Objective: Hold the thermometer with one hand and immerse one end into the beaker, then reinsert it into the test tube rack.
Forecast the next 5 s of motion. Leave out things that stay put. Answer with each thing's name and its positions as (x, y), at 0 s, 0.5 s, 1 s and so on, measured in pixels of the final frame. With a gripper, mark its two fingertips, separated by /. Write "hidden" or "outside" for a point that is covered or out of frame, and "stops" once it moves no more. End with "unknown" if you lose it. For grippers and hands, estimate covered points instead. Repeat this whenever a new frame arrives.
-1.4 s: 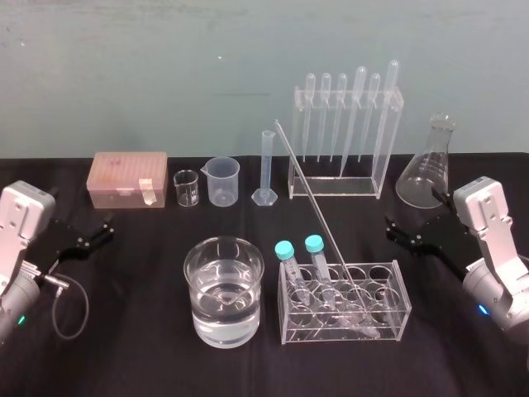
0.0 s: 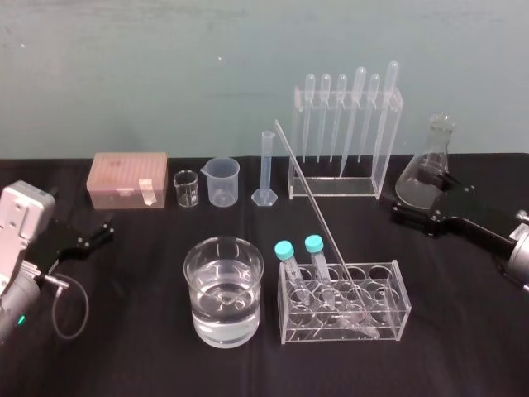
glass thermometer: (323, 221) (323, 221) (323, 221) (323, 221) (323, 221) (324, 220) (327, 216) (345, 197) (357, 150) (320, 75) (205, 130)
robot's right gripper: (377, 193)/(412, 171) (316, 190)/(344, 162) (268, 180)/(301, 153) (256, 178)/(289, 150) (259, 175)/(287, 152) (268, 168)/(280, 158) (275, 165)/(278, 162) (293, 139)/(295, 137) (340, 96)/(342, 94) outside (147, 65)/(150, 62)

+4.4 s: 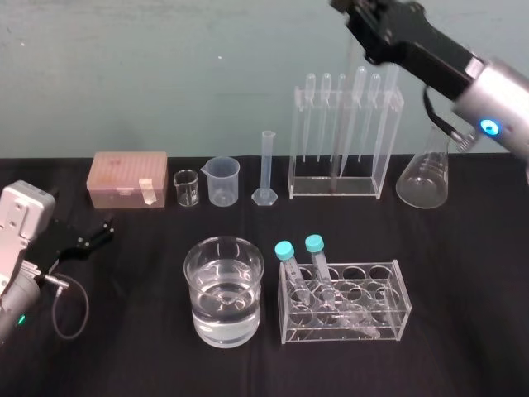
glass thermometer: (348, 66) (210, 111) (192, 195) (205, 227) (206, 224) stops
robot's right gripper: outside (169, 27)/(171, 24) (144, 147)/(146, 144) (161, 177)/(163, 174) (161, 171)/(163, 168) (164, 171)/(166, 167) (168, 169)/(169, 166) (167, 166)/(169, 163) (167, 165)/(169, 162) (165, 169)/(167, 165) (164, 168)/(166, 165)

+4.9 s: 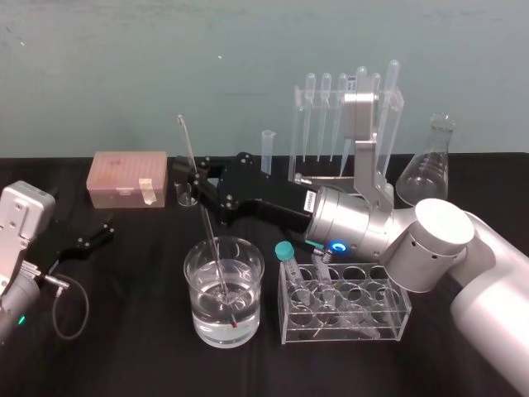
glass thermometer: (207, 221) (207, 221) (207, 221) (207, 220) (209, 217) (211, 214) (229, 120) (324, 72) (376, 118) (368, 156) (352, 185)
robot's right gripper: (164, 169)/(166, 166) (164, 167)/(166, 164) (164, 168)/(166, 165) (164, 169)/(166, 166) (164, 169)/(166, 166) (166, 167)/(168, 164) (185, 54)/(187, 51) outside (360, 50)/(362, 48) (346, 94)/(349, 92) (328, 120)/(330, 118)

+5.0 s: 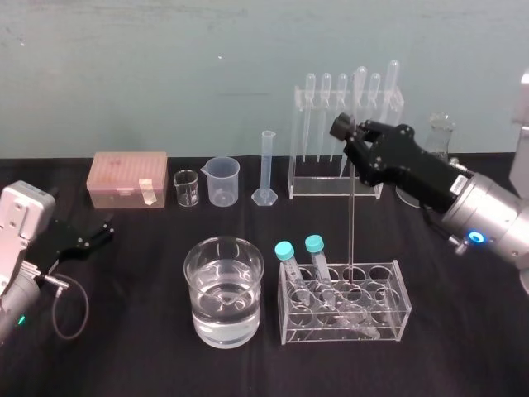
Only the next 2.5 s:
glass thermometer: (352, 185) (345, 210) (346, 209) (338, 213) (330, 217) (326, 219)
robot's right gripper: (328, 120)/(330, 118) (315, 148)/(318, 145) (313, 153)/(316, 151) (305, 156)/(318, 144) (334, 131)/(366, 113) (379, 187)/(422, 170)

